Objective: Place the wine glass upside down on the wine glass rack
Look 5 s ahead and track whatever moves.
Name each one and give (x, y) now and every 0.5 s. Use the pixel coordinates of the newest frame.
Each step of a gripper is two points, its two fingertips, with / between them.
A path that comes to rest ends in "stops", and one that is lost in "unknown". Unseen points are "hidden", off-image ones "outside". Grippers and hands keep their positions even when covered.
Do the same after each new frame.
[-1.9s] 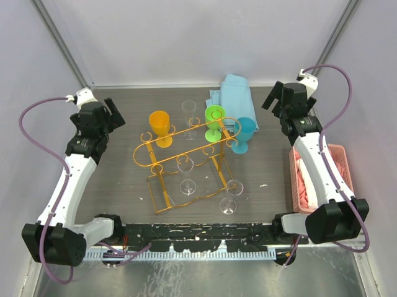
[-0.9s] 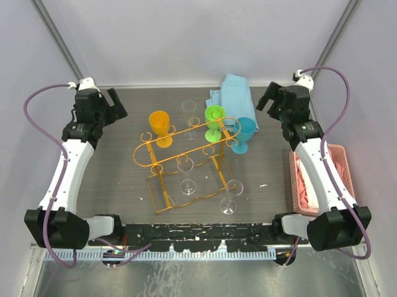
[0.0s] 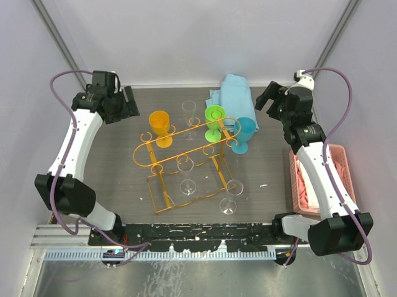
orange plastic wine glass: (161, 128) (161, 128) (161, 128) (161, 128) (161, 130) (160, 130) (155, 109) (151, 82) (163, 56) (177, 38) (177, 41)
robot's left gripper: (121, 119)/(138, 114) (136, 121)/(148, 117) (144, 119)/(154, 117) (146, 123)/(154, 121) (149, 124)/(152, 124) (149, 125)/(149, 125) (140, 115)/(140, 115) (136, 84)/(136, 84) (145, 61)/(146, 61) (160, 48)/(160, 48) (166, 48)/(166, 48)
robot's right gripper: (259, 99)/(280, 107) (259, 100)/(280, 108) (258, 102)/(279, 110) (258, 102)/(280, 110) (258, 102)/(280, 110) (258, 102)/(280, 110) (258, 102)/(280, 110) (257, 105)/(279, 112) (257, 104)/(278, 112) (257, 103)/(278, 111) (250, 93)/(270, 99)

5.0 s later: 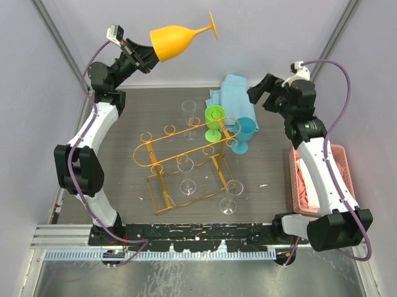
orange plastic wine glass: (177, 41) (172, 43) (170, 43) (171, 43) (172, 48) stops
robot's right gripper: (249, 91)/(269, 98) (235, 65)/(246, 70) (239, 43)/(234, 51) (252, 39)/(232, 45) (233, 51)/(210, 54) (234, 53)/(210, 54) (231, 48)/(210, 50) (227, 47)/(207, 50) (219, 47)/(207, 50) (215, 48)/(209, 49) (212, 49)/(210, 49)

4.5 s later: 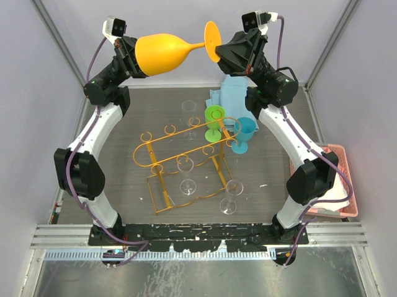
orange plastic wine glass: (172, 51) (172, 50) (175, 47) (179, 45) (205, 43) (217, 59) (220, 78) (219, 94) (218, 107) (218, 112) (217, 117)
robot's left gripper: (164, 54)/(164, 54) (165, 54)/(163, 54) (169, 55)/(158, 53) (153, 51)/(142, 49) (140, 59)/(132, 56) (137, 71)/(134, 66) (137, 88)/(138, 82) (134, 89)/(136, 84) stops
robot's right gripper: (215, 48)/(210, 49) (212, 49)/(210, 49) (212, 48)/(211, 48) (213, 46)/(212, 46) (230, 40)/(229, 41) (225, 57)/(225, 58) (226, 73)/(226, 73) (222, 88)/(222, 89) (221, 100)/(221, 101) (220, 108)/(221, 108) (219, 111)/(219, 112)

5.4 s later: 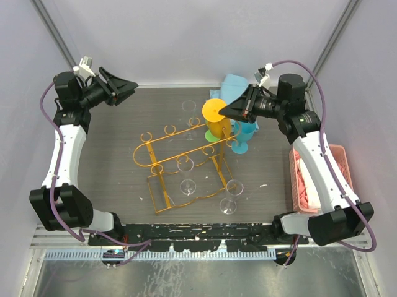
orange plastic wine glass: (217, 118) (218, 123) (220, 127) (222, 129) (220, 129) (215, 127) stops
robot's left gripper: (134, 90)/(136, 84) (134, 91)/(136, 84) (134, 91)/(136, 84) (134, 91)/(136, 84) (134, 91)/(136, 84) (134, 91)/(136, 85) (134, 91)/(136, 85) (138, 90)/(143, 84) (159, 92)/(168, 89) (165, 100)/(175, 98) (172, 102)/(182, 100)
robot's right gripper: (220, 112)/(220, 113) (220, 117)/(221, 118) (219, 116)/(222, 119) (220, 117)/(224, 121) (222, 118)/(226, 123) (225, 122)/(231, 127) (238, 117)/(245, 121) (251, 107)/(260, 111) stops

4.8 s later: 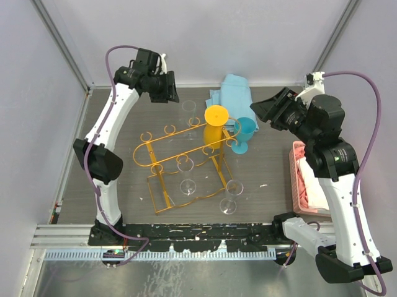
clear champagne flute: (189, 119) (189, 119) (189, 119) (189, 119) (189, 120) (189, 121) (188, 121) (187, 121) (181, 115) (172, 94) (164, 72)
robot's left gripper: (169, 101)/(179, 100) (175, 103)/(185, 103) (179, 107)/(188, 107) (179, 108)/(187, 107) (181, 110)/(187, 110) (181, 110)/(185, 110) (181, 110)/(184, 110) (181, 111)/(182, 111) (173, 105)/(174, 106) (162, 94)/(163, 94) (148, 72)/(148, 72)

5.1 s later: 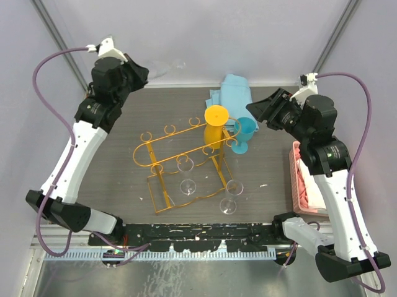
clear champagne flute: (163, 69) (168, 55) (174, 41) (174, 41) (174, 41) (175, 40) (177, 39) (179, 42) (181, 45) stops
robot's left gripper: (146, 70)/(146, 69) (149, 57)/(150, 57) (156, 49)/(155, 49) (152, 50)/(152, 50) (156, 46)/(155, 46) (157, 42)/(156, 42) (158, 42)/(157, 42) (161, 46)/(160, 45) stops
robot's right gripper: (248, 106)/(258, 110) (244, 95)/(255, 100) (239, 67)/(246, 73) (239, 39)/(233, 47) (238, 34)/(224, 35) (233, 36)/(218, 34) (234, 33)/(218, 30) (233, 31)/(222, 29) stops

